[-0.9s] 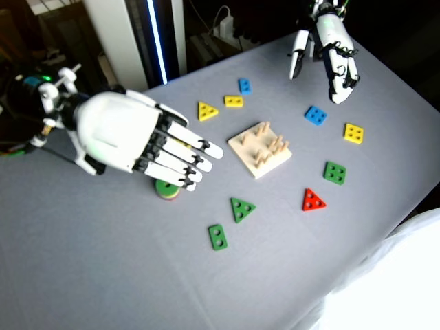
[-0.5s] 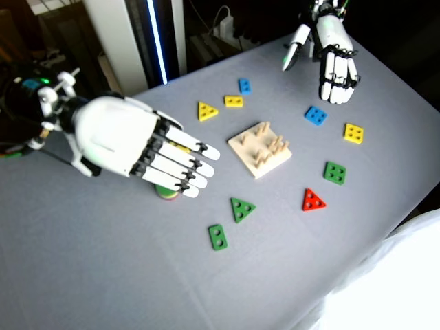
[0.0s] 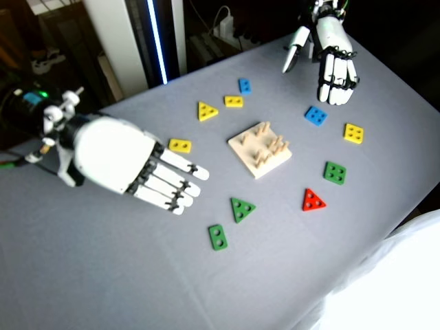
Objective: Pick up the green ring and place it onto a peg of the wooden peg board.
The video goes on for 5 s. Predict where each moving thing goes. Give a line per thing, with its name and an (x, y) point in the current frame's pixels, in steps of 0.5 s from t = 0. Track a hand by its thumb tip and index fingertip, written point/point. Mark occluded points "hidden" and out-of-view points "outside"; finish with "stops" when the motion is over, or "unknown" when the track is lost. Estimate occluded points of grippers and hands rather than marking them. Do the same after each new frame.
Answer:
left robot hand: (164, 151)/(207, 176) (159, 171)/(200, 191) (159, 175)/(193, 191) (158, 178)/(186, 192) (176, 167)/(199, 177) (221, 133)/(242, 139) (237, 125)/(258, 129) (240, 126)/(259, 130) (234, 130)/(253, 134) (236, 131)/(255, 135) (241, 130)/(260, 134)

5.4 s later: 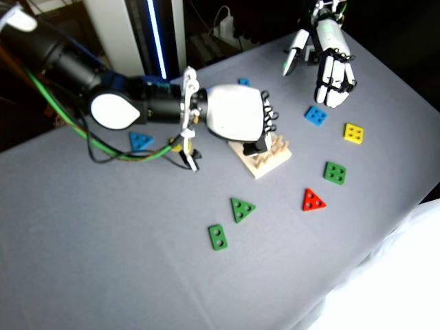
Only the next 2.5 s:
robot's right hand: (252, 133) (254, 136) (248, 135) stops

